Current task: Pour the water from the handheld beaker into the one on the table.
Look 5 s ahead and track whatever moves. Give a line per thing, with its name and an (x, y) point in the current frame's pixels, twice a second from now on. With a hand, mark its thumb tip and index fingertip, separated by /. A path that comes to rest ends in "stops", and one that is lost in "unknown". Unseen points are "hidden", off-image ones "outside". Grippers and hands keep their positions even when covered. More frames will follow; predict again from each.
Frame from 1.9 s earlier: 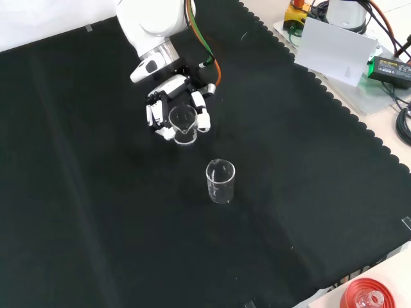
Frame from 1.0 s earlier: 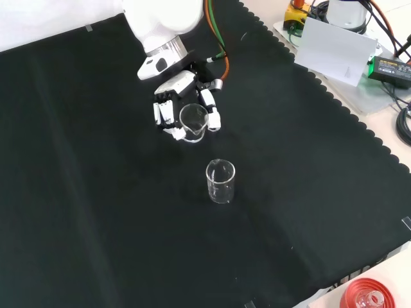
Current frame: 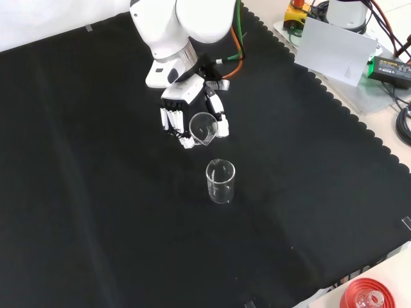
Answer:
clear glass beaker: (203, 128) (205, 133) (207, 137) (211, 140) (212, 142) (212, 143) (212, 144) (212, 144) stops
white five-fingered robot hand: (222, 134)/(191, 145) (223, 139)/(192, 151) (226, 143)/(194, 155) (229, 146)/(197, 158) (230, 147)/(198, 160) (230, 148)/(198, 162) stops

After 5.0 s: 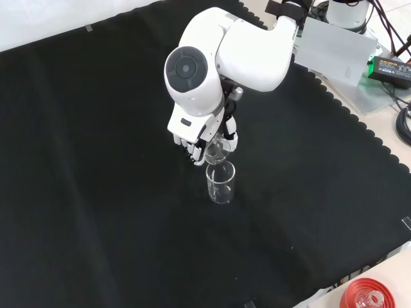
clear glass beaker: (215, 146) (216, 146) (217, 147) (219, 147) (221, 148) (222, 148) (222, 148) stops
white five-fingered robot hand: (232, 149)/(201, 164) (232, 149)/(201, 164) (233, 149)/(202, 164) (235, 149)/(204, 164) (237, 150)/(206, 165) (237, 150)/(206, 165) (237, 150)/(207, 165) stops

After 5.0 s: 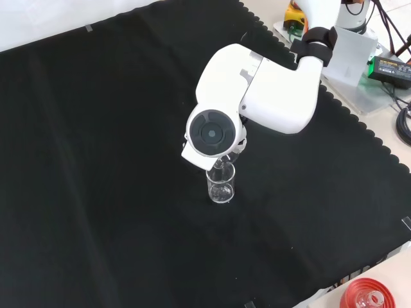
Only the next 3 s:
clear glass beaker: (225, 149) (225, 149) (225, 148) (225, 148) hidden (216, 163) (218, 150)
white five-fingered robot hand: (240, 149)/(209, 164) (240, 149)/(210, 164) (241, 148)/(210, 164) (241, 148)/(210, 164) (240, 141)/(210, 157) (233, 162)/(200, 180) (234, 151)/(202, 167)

